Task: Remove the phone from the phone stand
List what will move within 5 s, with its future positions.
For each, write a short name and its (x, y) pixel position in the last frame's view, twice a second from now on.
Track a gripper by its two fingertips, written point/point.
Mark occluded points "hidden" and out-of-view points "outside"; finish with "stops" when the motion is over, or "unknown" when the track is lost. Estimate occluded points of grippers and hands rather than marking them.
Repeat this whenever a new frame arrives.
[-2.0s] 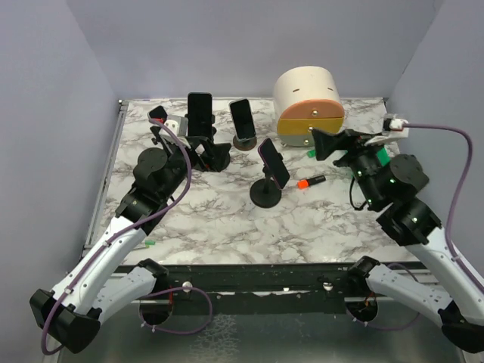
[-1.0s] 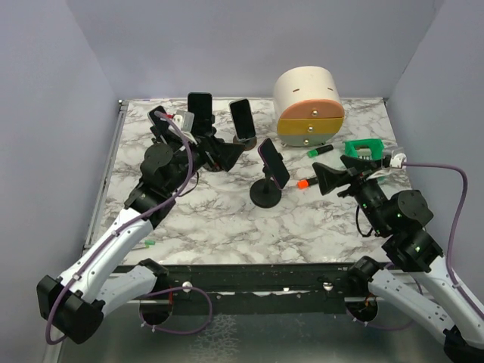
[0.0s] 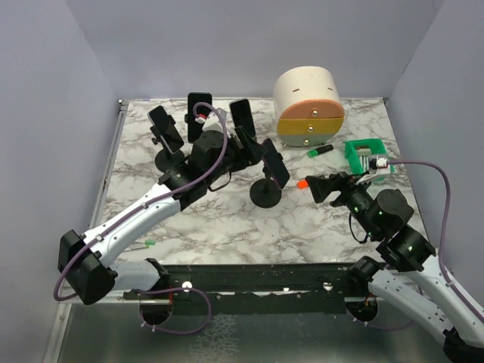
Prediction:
black phone with purple edge: (274, 163) (274, 163) (274, 163) (274, 163) (275, 164) (276, 168) (275, 175) (277, 183) (282, 183) (286, 182) (288, 181)
black round-base phone stand: (267, 185) (267, 185) (267, 185) (267, 185) (267, 185) (269, 185) (271, 189) (274, 196) (277, 197) stops
robot's left gripper: (248, 153)/(265, 148) (256, 155)/(267, 152) (265, 150)/(272, 148) (268, 150)/(273, 149) (270, 152)/(271, 152) (273, 155)/(273, 155) (272, 162)/(272, 162) (275, 172)/(275, 172) (282, 174)/(282, 174) (286, 170)/(286, 171) (280, 165)/(289, 171)
robot's right gripper: (307, 176)/(329, 174) (307, 179)/(328, 178) (307, 180)/(328, 178) (307, 180)/(328, 178) (307, 180)/(328, 178) (308, 181)/(331, 178) (309, 184)/(331, 171) (292, 201)/(308, 182) (292, 197)/(310, 183) (293, 192)/(315, 183) (297, 189)/(321, 180)

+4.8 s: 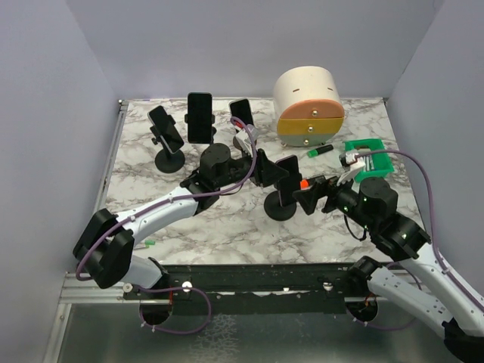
robot's left gripper: (282, 168)/(288, 172) (274, 158)/(284, 165) (279, 164)/(281, 166) (280, 164)/(280, 164) (278, 165)/(278, 165) (274, 166)/(280, 170) (250, 150)/(268, 156) (232, 148)/(256, 154) (231, 152)/(254, 161) stops
robot's right gripper: (295, 192)/(318, 183) (296, 190)/(320, 181) (290, 199)/(312, 191) (295, 196)/(317, 189) (299, 194)/(320, 191) (299, 191)/(322, 186) (302, 180)/(328, 179) (290, 192)/(314, 183) (283, 199)/(306, 189) (280, 200)/(303, 191) (277, 199)/(301, 189)

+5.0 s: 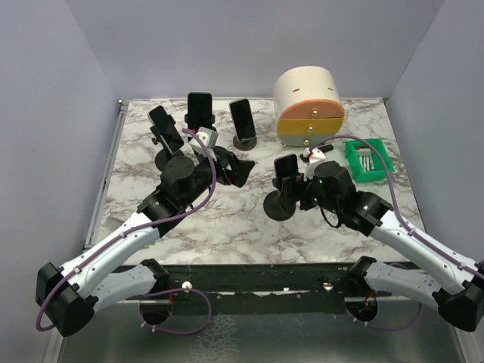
robot's left gripper: (231, 153)/(254, 162) (231, 153)/(254, 162) (233, 154)/(256, 163) (235, 156)/(257, 165) (240, 160)/(262, 170) (249, 165)/(268, 174) (270, 181)/(283, 186) (272, 178)/(281, 181) (278, 180)/(281, 182) (276, 182)/(279, 184) (273, 182)/(276, 184)

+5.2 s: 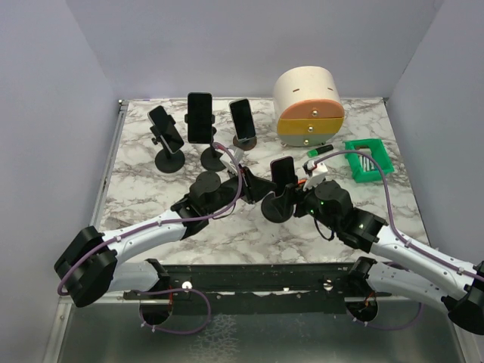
robot's left gripper: (271, 181)/(274, 183) (270, 181)/(273, 182) (271, 182)/(274, 183) (273, 181)/(275, 182) (273, 181)/(275, 182) (268, 180)/(277, 185) (248, 177)/(264, 186) (241, 181)/(259, 191) (248, 185)/(264, 196) (270, 202)/(279, 209) (276, 199)/(280, 203)
robot's right gripper: (275, 198)/(293, 192) (275, 198)/(294, 192) (276, 199)/(294, 193) (276, 198)/(295, 193) (278, 198)/(303, 191) (280, 166)/(307, 159) (278, 167)/(304, 157) (278, 166)/(300, 157) (274, 167)/(296, 159) (271, 167)/(293, 158) (270, 170)/(292, 161)

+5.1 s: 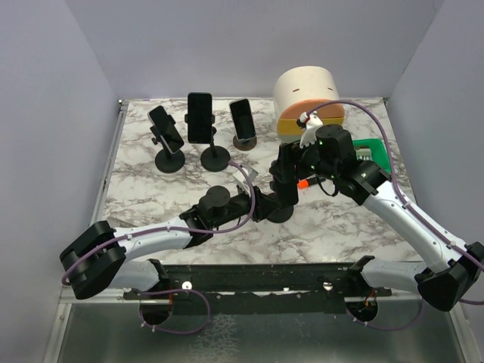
robot's left gripper: (277, 200)/(280, 203) (281, 202)/(281, 202) (283, 203)/(283, 203) (274, 198)/(284, 206) (247, 193)/(265, 205) (236, 196)/(257, 205) (236, 196)/(257, 205) (237, 196)/(257, 205) (239, 194)/(259, 204) (239, 192)/(260, 201) (254, 183)/(269, 190)

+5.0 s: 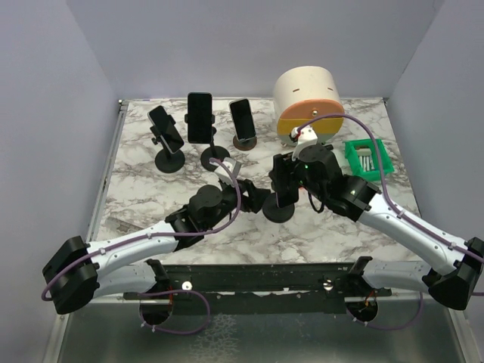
robot's left gripper: (254, 183)/(270, 190) (265, 182)/(279, 189) (276, 186)/(277, 187) (271, 189)/(272, 189) (267, 188)/(268, 189) (269, 188)/(270, 189) (271, 189)/(272, 189) (267, 188)/(272, 190) (265, 189)/(272, 192) (270, 189)/(276, 194) (275, 190)/(277, 192)

